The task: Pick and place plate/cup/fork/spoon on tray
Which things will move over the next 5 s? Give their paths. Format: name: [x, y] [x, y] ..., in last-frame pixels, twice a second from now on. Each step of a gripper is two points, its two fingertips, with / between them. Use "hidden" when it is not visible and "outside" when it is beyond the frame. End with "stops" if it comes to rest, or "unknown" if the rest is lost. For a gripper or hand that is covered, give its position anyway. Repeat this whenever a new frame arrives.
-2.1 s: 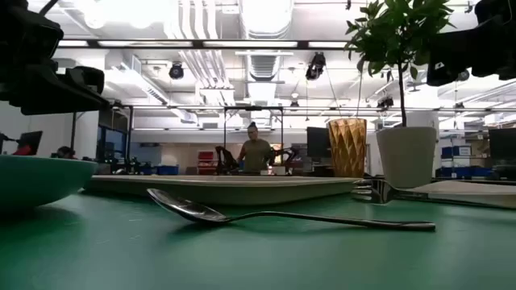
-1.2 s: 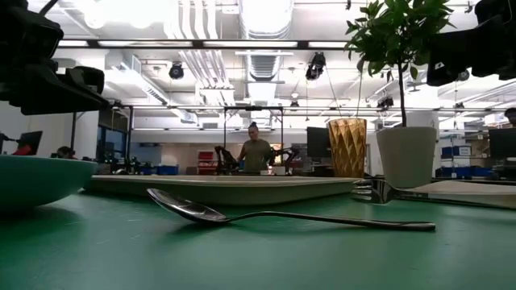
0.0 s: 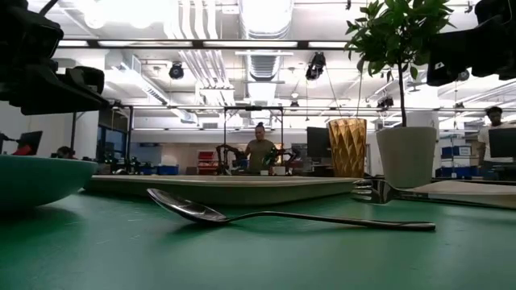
robot's left gripper: [103, 109]/[98, 110] [103, 109]/[97, 110] [95, 109]/[89, 110] [105, 106]/[100, 108] outside outside stops
robot's right gripper: [424, 56]/[424, 56] [424, 55]/[424, 55] [423, 38]/[422, 38] [413, 38]/[413, 38] [383, 26]/[383, 27] [340, 31]/[340, 31] [319, 61]/[319, 61] [328, 99]/[328, 99] [326, 102]/[328, 102] [328, 109]/[335, 107] [331, 124]/[336, 122]

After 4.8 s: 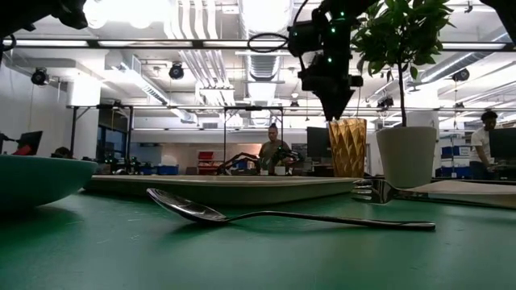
amber faceted cup: [347, 149] [347, 149] [335, 141] [294, 122] [267, 118] [262, 130] [257, 141] [256, 146] stops
robot's right gripper: [331, 119]/[337, 117] [332, 124]/[334, 124] [326, 115]/[326, 115] [288, 89]/[288, 89] [263, 89]/[263, 89] [255, 108]/[255, 108] [254, 115]/[255, 116] [259, 94]/[262, 96] [297, 117]/[297, 117] [272, 145]/[272, 145] [297, 147]/[297, 147]

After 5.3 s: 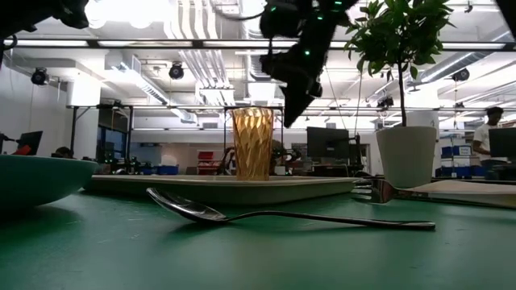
amber faceted cup: [252, 145] [249, 146] [245, 146] [242, 147] [228, 148] [217, 149] stops
robot's left gripper: outside outside outside outside outside outside outside outside [182, 17]/[182, 12] [174, 40]/[178, 33] outside
robot's right gripper: [288, 124]/[288, 124] [284, 148]/[284, 148] [272, 161]/[272, 161] [258, 162]/[258, 162] [235, 170]/[235, 170] [230, 160]/[230, 160] [244, 135]/[244, 135] [287, 98]/[287, 98] [317, 54]/[317, 54] [341, 10]/[341, 10] [351, 6]/[351, 6]

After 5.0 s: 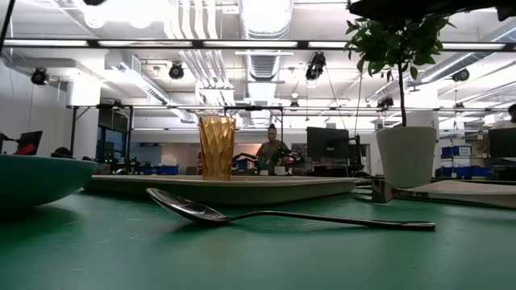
teal plate: [19, 182] [19, 182] [19, 182] [19, 182] [8, 179] [2, 150] [17, 118] [47, 95] [120, 82] [165, 109] [202, 147]
robot's left gripper: outside outside outside outside outside outside outside [81, 11]/[81, 11] [174, 15]/[174, 15] [237, 73]/[237, 73] [233, 124]/[233, 124]
robot's right gripper: [351, 6]/[351, 6] [350, 7]/[350, 7] [351, 8]/[351, 8] [351, 8]/[351, 8] [350, 8]/[350, 9] [351, 9]/[351, 9] [351, 12]/[351, 12] [354, 10]/[354, 10] [360, 12]/[360, 12] [380, 6]/[380, 6] [388, 3]/[387, 3]

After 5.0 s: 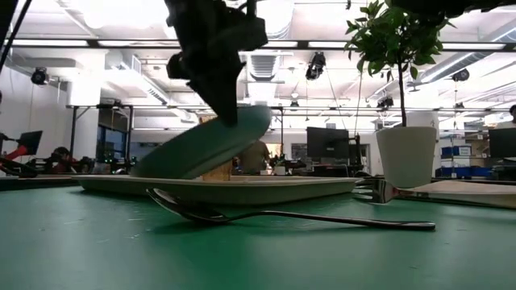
teal plate: [202, 147] [207, 155] [210, 169] [201, 172] [191, 172] stops
robot's left gripper: [233, 124]/[233, 124] [238, 138]/[239, 138] [206, 156]/[211, 157] [161, 181]/[163, 184] [146, 177]/[147, 178] [165, 140]/[165, 141] [234, 41]/[234, 41] [211, 24]/[210, 23] [207, 6]/[206, 6] stops
robot's right gripper: [388, 3]/[387, 3] [387, 3]/[387, 3] [389, 13]/[389, 13] [393, 26]/[393, 26] [393, 25]/[393, 25] [393, 24]/[393, 24] [394, 23]/[394, 23] [404, 20]/[404, 20] [473, 128]/[473, 128] [484, 152]/[475, 154] [493, 170]/[469, 166]

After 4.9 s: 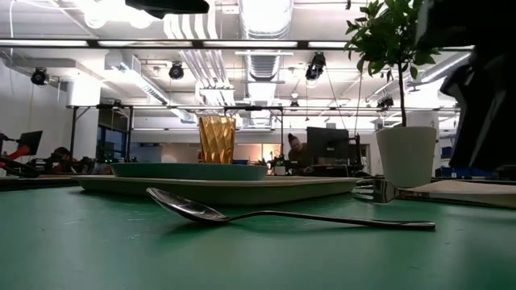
metal fork: [442, 196] [441, 196] [438, 196] [431, 197] [430, 94] [400, 6] [375, 2] [351, 7] [344, 6] [337, 9] [332, 11]
robot's left gripper: [207, 6]/[206, 5] [207, 5]/[207, 5] [207, 5]/[207, 5] [207, 5]/[207, 5] [223, 17]/[223, 16] [247, 6]/outside outside outside outside outside outside
robot's right gripper: [498, 161]/[473, 159] [468, 196]/[451, 189] [452, 191]/[443, 186] [449, 198]/[449, 198] [410, 92]/[410, 92] outside outside outside outside outside outside

